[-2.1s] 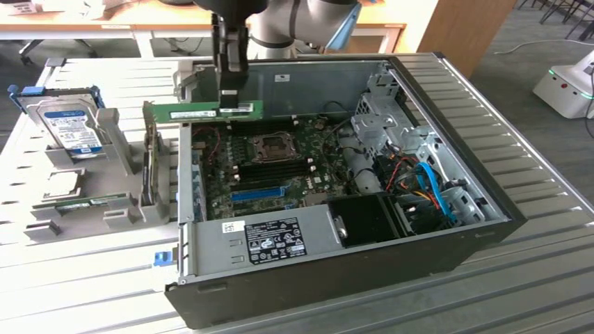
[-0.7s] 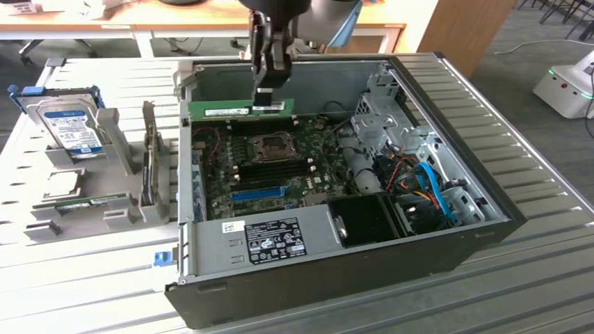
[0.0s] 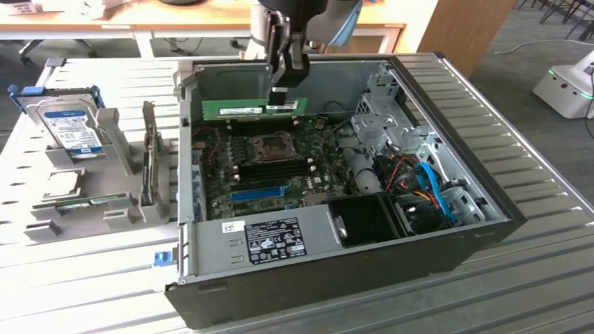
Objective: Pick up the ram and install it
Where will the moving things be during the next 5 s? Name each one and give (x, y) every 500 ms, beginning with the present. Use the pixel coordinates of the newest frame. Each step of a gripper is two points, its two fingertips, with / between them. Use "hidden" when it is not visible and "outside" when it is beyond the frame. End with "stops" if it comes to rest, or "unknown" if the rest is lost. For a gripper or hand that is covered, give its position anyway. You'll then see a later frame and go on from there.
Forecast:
green RAM stick: (254, 109) (266, 108) (276, 108) (279, 108) (280, 108) (282, 108) (282, 109) (283, 109) (282, 106) (281, 103) (280, 100)
black gripper: (276, 105)/(276, 102) (287, 104)/(287, 101) (297, 103)/(297, 100) (301, 103)/(301, 100) (301, 103)/(301, 100) (303, 103)/(303, 100) (303, 103)/(303, 100) (303, 102)/(303, 99) (303, 100)/(303, 98) (302, 97)/(302, 95) (300, 94)/(300, 92)

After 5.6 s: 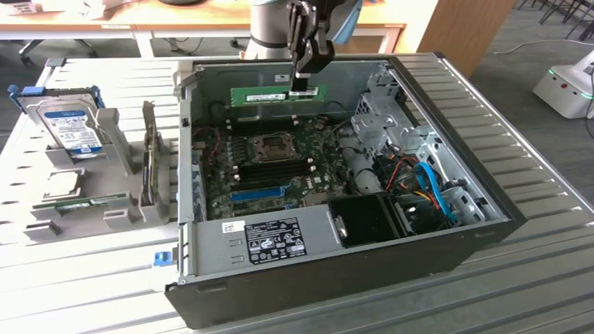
green RAM stick: (278, 96) (277, 92) (277, 90) (276, 92) (276, 94) (276, 96) (276, 100) (275, 104) (275, 108) (275, 112) (275, 113)
black gripper: (299, 91)/(299, 88) (298, 88)/(298, 85) (297, 86)/(297, 83) (296, 88)/(296, 85) (296, 90)/(296, 87) (295, 91)/(295, 89) (295, 96)/(295, 93) (294, 99)/(294, 96) (293, 103)/(293, 100) (293, 107)/(293, 104) (292, 109)/(292, 106)

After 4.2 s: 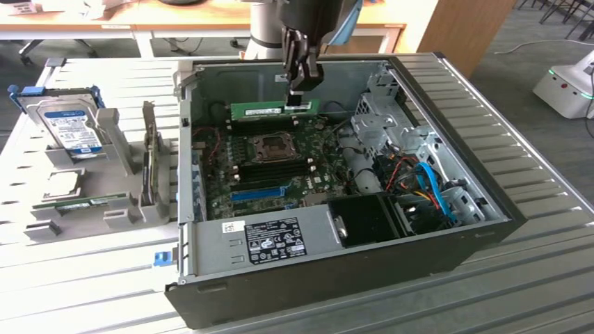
green RAM stick: (275, 110) (275, 112) (275, 114) (275, 114) (275, 115) (275, 115) (275, 116) (275, 118) (275, 120) (275, 122) (275, 127)
black gripper: (293, 106)/(293, 103) (293, 108)/(293, 105) (292, 109)/(292, 106) (292, 109)/(292, 107) (292, 110)/(292, 108) (292, 111)/(292, 109) (292, 112)/(292, 109) (292, 114)/(292, 111) (292, 116)/(292, 113) (292, 119)/(292, 116) (292, 123)/(292, 121)

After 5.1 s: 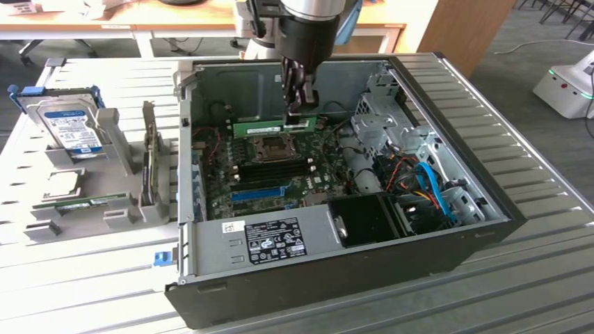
green RAM stick: (275, 128) (274, 132) (274, 136) (274, 139) (274, 143) (274, 146) (274, 150) (274, 153) (274, 156) stops
black gripper: (291, 124)/(291, 122) (291, 128)/(291, 126) (291, 132)/(291, 129) (291, 136)/(291, 133) (291, 140)/(291, 137) (291, 143)/(291, 140) (290, 147)/(290, 144) (290, 151)/(290, 148) (290, 153)/(290, 150) stops

